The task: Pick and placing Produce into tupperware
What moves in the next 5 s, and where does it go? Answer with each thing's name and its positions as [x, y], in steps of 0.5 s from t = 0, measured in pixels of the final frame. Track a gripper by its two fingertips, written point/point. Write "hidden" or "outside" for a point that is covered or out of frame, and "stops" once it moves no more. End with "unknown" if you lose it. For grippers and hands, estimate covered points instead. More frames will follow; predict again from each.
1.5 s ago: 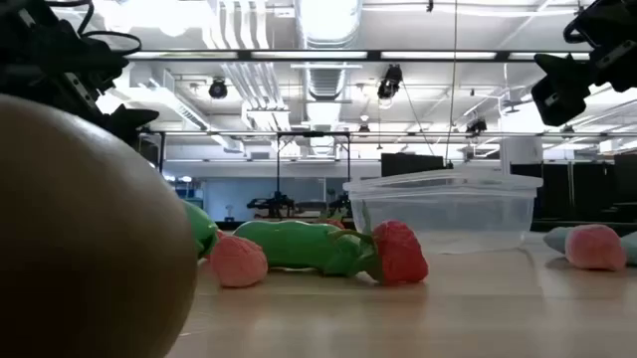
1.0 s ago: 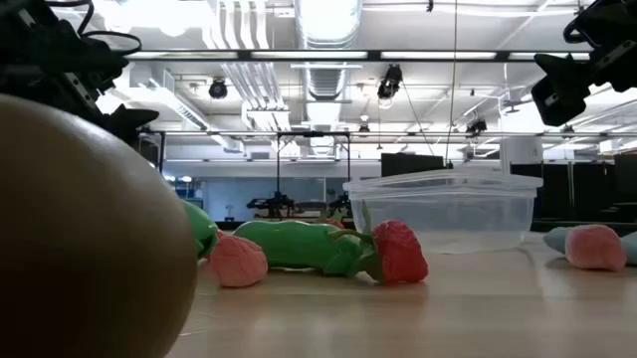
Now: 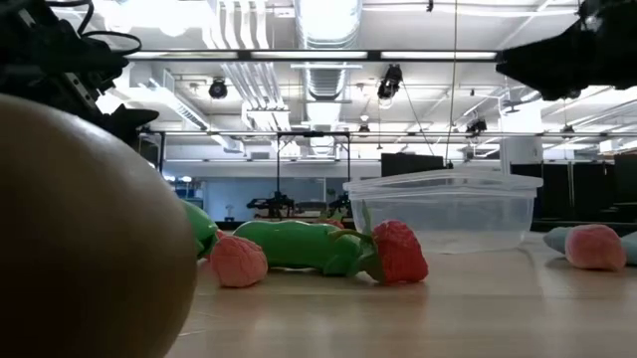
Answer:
pink round toy fruit: [595, 247] [595, 247] [595, 247] [595, 247] [595, 247] [595, 247] [595, 247] [595, 247] [595, 247] [589, 213] [496, 117]
robot's left gripper: [151, 125]/[125, 79] [153, 125]/[127, 80] [160, 90]/[131, 41] [153, 62]/[114, 8] [132, 50]/outside [132, 63]/[78, 3] [131, 78]/[80, 20] [132, 81]/[81, 23] [132, 81]/[82, 23] stops
robot's right gripper: [500, 59]/[497, 68] [511, 4]/[498, 41] outside [433, 18]/[449, 39] [572, 89]/[557, 100] outside outside/[624, 238] [627, 266]/[607, 246] [604, 288]/[592, 270] [594, 248]/[592, 243] [477, 134]/[487, 135]

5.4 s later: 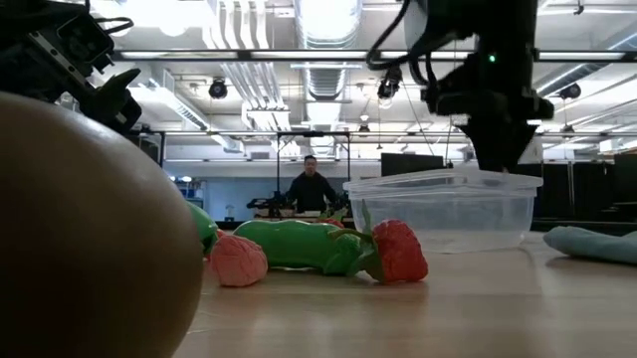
pink round toy fruit: [495, 179] [484, 198] [473, 217] [464, 233] stops
brown toy onion: [80, 241] [80, 241] [80, 241] [80, 241] [80, 241] [80, 241] [80, 241] [80, 241] [80, 241] [90, 237] [139, 249]
robot's left gripper: [133, 84]/[85, 27] [134, 83]/[85, 26] [134, 79]/[84, 21] [135, 76]/[85, 18] [135, 76]/[85, 18] [135, 76]/[85, 18] [135, 49]/outside [138, 7]/outside [143, 25]/outside [144, 29]/outside [145, 32]/outside
robot's right gripper: [490, 191]/[499, 188] [437, 156]/[459, 161] [396, 67]/[416, 104] [363, 60]/[395, 114] [358, 65]/[382, 152] [360, 26]/[376, 175] [292, 48]/[366, 143] [253, 40]/[346, 131] [117, 28]/[289, 148] outside/[223, 230] outside/[228, 326]

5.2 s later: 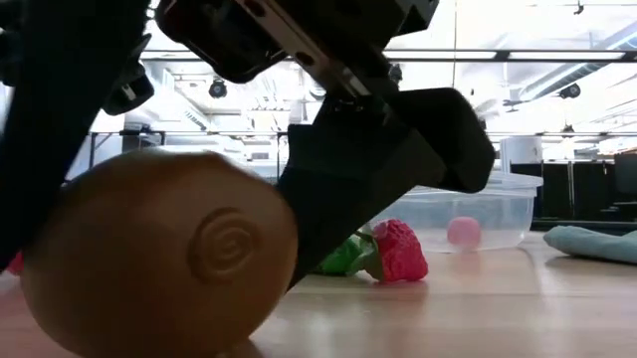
brown toy onion: [159, 255] [156, 127] [294, 126] [432, 124] [436, 215] [459, 219] [456, 219] [452, 219] [455, 219] stops
robot's left gripper: [147, 37]/outside [148, 43]/outside [149, 42]/outside [151, 47]/outside [155, 66]/outside [184, 34]/outside [193, 145]/[176, 109] [142, 142]/[121, 76] [119, 202]/[88, 152] [108, 189]/[98, 138] [108, 185]/[70, 120]
robot's right gripper: [20, 276]/[228, 316] [44, 103]/[214, 191] [396, 50]/[438, 62] [416, 137]/[453, 139] [415, 176]/[455, 176] [392, 112]/[430, 114] [414, 78]/[450, 82] [432, 80]/[467, 82] [441, 78]/[472, 79] [443, 78]/[469, 78] [442, 78]/[463, 77]

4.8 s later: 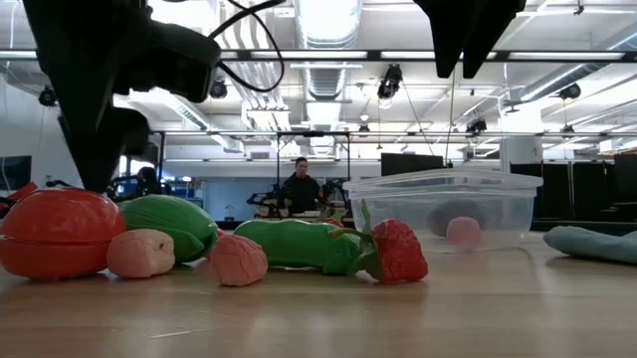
red toy tomato: [62, 234] [62, 234] [41, 234] [26, 234] [26, 234] [26, 234] [32, 233] [37, 233] [47, 220] [95, 152] [182, 77]
robot's left gripper: [96, 190]/[81, 134] [137, 179]/[88, 110] [107, 222]/[18, 178] [127, 233]/[56, 208] [85, 211]/outside [90, 221]/outside [76, 239]/outside [90, 258]/outside [88, 249]/[5, 236] [150, 169]/[97, 146] [219, 92]/[193, 64]
robot's right gripper: [444, 78]/[466, 78] [441, 76]/[466, 76] [441, 74]/[469, 75] [437, 74]/[463, 73] [437, 74]/[463, 73] [437, 74]/[463, 73] [438, 74]/[463, 73] [440, 78]/[465, 76] [446, 86]/[469, 81] [446, 72]/[471, 71] [481, 3]/[497, 24]

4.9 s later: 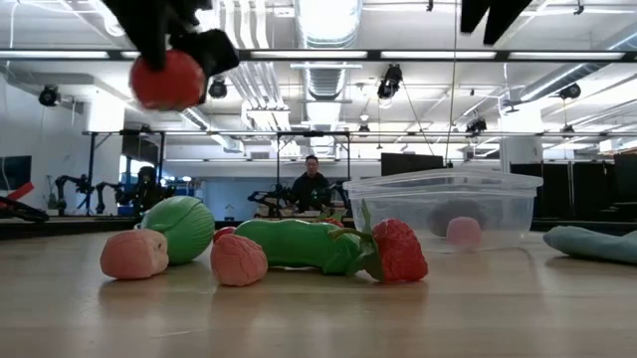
pink round toy fruit: [464, 233] [464, 233] [464, 233] [464, 233] [464, 233] [464, 233] [464, 233] [464, 233] [464, 233] [462, 220] [440, 233]
brown toy onion: [457, 219] [457, 219] [457, 219] [457, 219] [457, 219] [459, 219] [459, 219] [459, 219] [459, 219] [450, 211] [425, 217]
red toy tomato: [167, 81] [240, 62] [310, 79] [375, 101] [413, 145] [397, 211] [392, 218] [393, 217] [393, 218] [389, 214] [378, 218]
clear plastic tupperware: [443, 211] [443, 211] [443, 211] [443, 211] [443, 211] [443, 211] [443, 211] [443, 211] [443, 211] [432, 202] [427, 211]
robot's left gripper: [204, 101]/[173, 73] [265, 77]/[252, 52] [345, 69]/[345, 44] [392, 92]/[395, 75] [421, 132]/[429, 119] [411, 145]/[422, 133] [405, 148]/[415, 136] [398, 154]/[407, 142] [387, 163]/[395, 153] [362, 185]/[367, 176] [376, 145]/[381, 136]
robot's right gripper: [468, 29]/[488, 41] outside outside outside outside outside outside outside/[499, 22] [512, 14]/[490, 61] [499, 63]/[486, 99] [490, 73]/[483, 106]

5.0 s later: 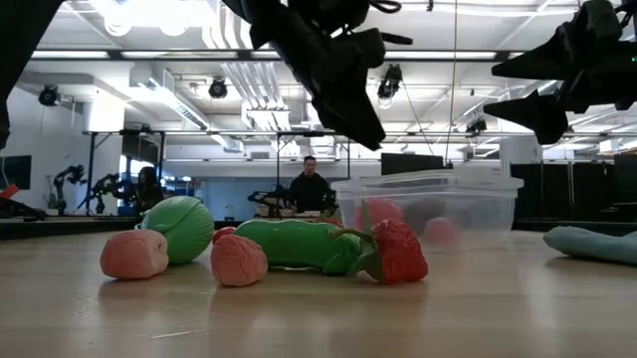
robot's left gripper: [376, 145]/[381, 136] [358, 145]/[361, 138] [349, 137]/[359, 125] [347, 100]/[362, 84] [325, 106]/[325, 84] [325, 104]/[316, 62] [356, 122]/[338, 71] [273, 183]/[251, 173] [191, 125]/[234, 94] [143, 199]/[203, 183] [155, 229]/[218, 218]
robot's right gripper: [490, 73]/[483, 106] [491, 62]/[477, 98] [493, 34]/[477, 76] outside/[511, 27] outside/[511, 38] [553, 26]/[497, 74] [553, 27]/[497, 74] [553, 28]/[497, 76] [550, 31]/[496, 78] stops

